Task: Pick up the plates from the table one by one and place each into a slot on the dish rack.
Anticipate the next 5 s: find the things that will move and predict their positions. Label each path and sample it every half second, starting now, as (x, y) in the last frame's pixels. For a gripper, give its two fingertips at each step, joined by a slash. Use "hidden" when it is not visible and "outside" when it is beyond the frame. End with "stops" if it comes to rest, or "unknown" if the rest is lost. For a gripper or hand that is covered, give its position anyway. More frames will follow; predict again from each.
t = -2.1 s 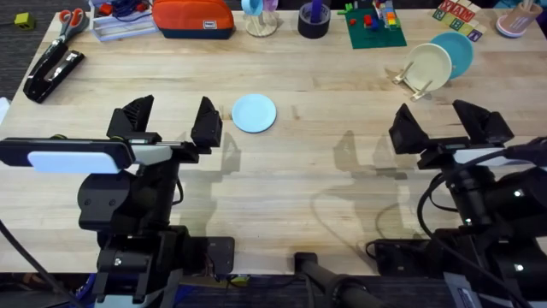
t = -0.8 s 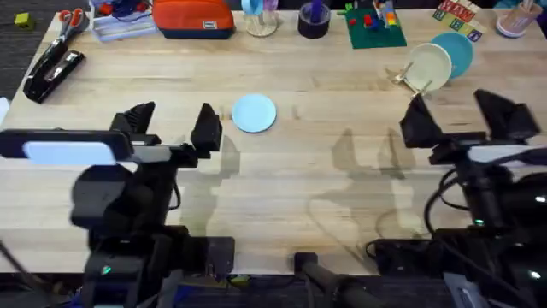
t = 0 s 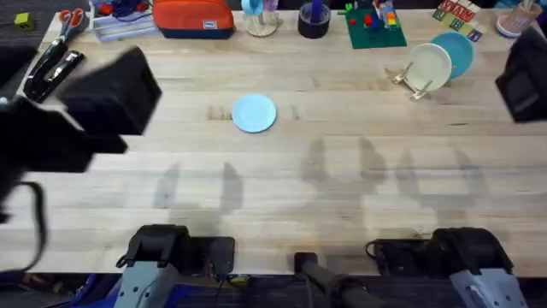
left gripper: (35, 48)/(137, 47) (38, 3)/(143, 4) (114, 16)/(197, 23) (143, 33)/(203, 43) (152, 48)/(178, 52) (188, 52)/(197, 55) (217, 71)/(220, 74) (229, 88)/(231, 90) (234, 100)/(235, 102) (237, 105)/(238, 107) (239, 110)/(241, 111)
right gripper: (529, 28)/(545, 28) (502, 10)/(541, 17) (445, 50)/(518, 69) (441, 51)/(516, 70) (439, 56)/(514, 75) (438, 57)/(514, 76) (438, 57)/(514, 76) (438, 57)/(514, 76) (438, 57)/(514, 76) (437, 62)/(512, 80) (436, 67)/(510, 86)

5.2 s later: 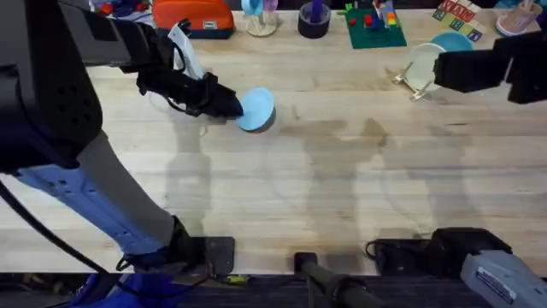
light blue plate: (255, 109) (255, 109) (255, 109) (255, 109) (255, 109) (255, 109) (255, 109) (254, 108) (254, 107) (255, 104) (265, 97)
left gripper: (240, 111)/(242, 113) (240, 111)/(242, 113) (240, 111)/(242, 113) (240, 111)/(242, 113) (240, 111)/(242, 113) (240, 111)/(242, 113) (240, 111)/(242, 113) (240, 111)/(242, 113) (240, 111)/(242, 113) (226, 101)/(228, 103) (211, 95)/(212, 95)
right gripper: (435, 69)/(509, 88) (384, 72)/(432, 84) (338, 76)/(375, 87) (295, 81)/(331, 95) (259, 85)/(294, 102) (252, 88)/(286, 104) (245, 92)/(279, 107) (260, 98)/(264, 101) (259, 98)/(263, 100) (260, 92)/(264, 95) (269, 85)/(273, 87)

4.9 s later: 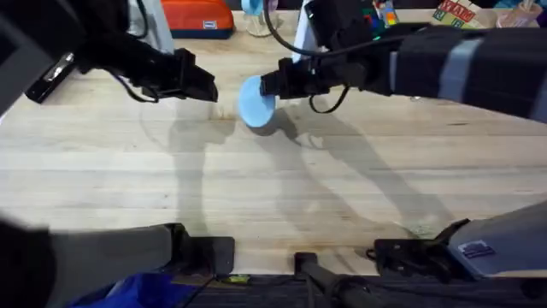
light blue plate: (256, 101) (300, 80) (332, 77) (341, 77) (349, 77) (385, 65) (421, 52) (453, 39) (466, 25) (479, 11) (488, 1)
left gripper: (215, 93)/(216, 95) (196, 101)/(193, 98) (185, 121)/(187, 120) (175, 128)/(199, 126) (169, 133)/(212, 129) stops
right gripper: (261, 88)/(265, 91) (303, 71)/(307, 74) (332, 72)/(337, 75) (341, 72)/(345, 76) (350, 73)/(354, 76) (388, 62)/(392, 65) (426, 50)/(431, 54) (457, 41)/(462, 44) outside outside outside

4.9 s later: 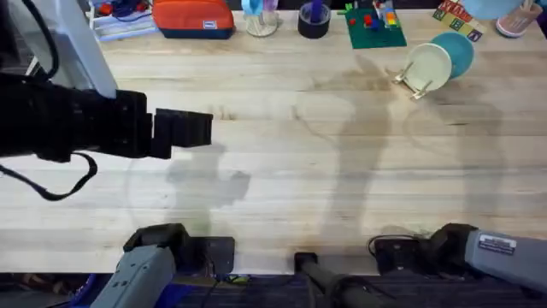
light blue plate: (490, 0) (482, 7) (474, 13) (468, 21) (463, 26) (459, 33) (456, 40) (452, 47) (450, 55) (449, 56) (444, 62)
right gripper: outside outside (483, 3)/(486, 6) (476, 10)/(480, 13) (470, 16)/(474, 19) (466, 23)/(469, 25) (462, 30)/(465, 32) (457, 38)/(461, 39) (453, 46)/(456, 47) (452, 47)/(456, 48) (447, 52)/(450, 53)

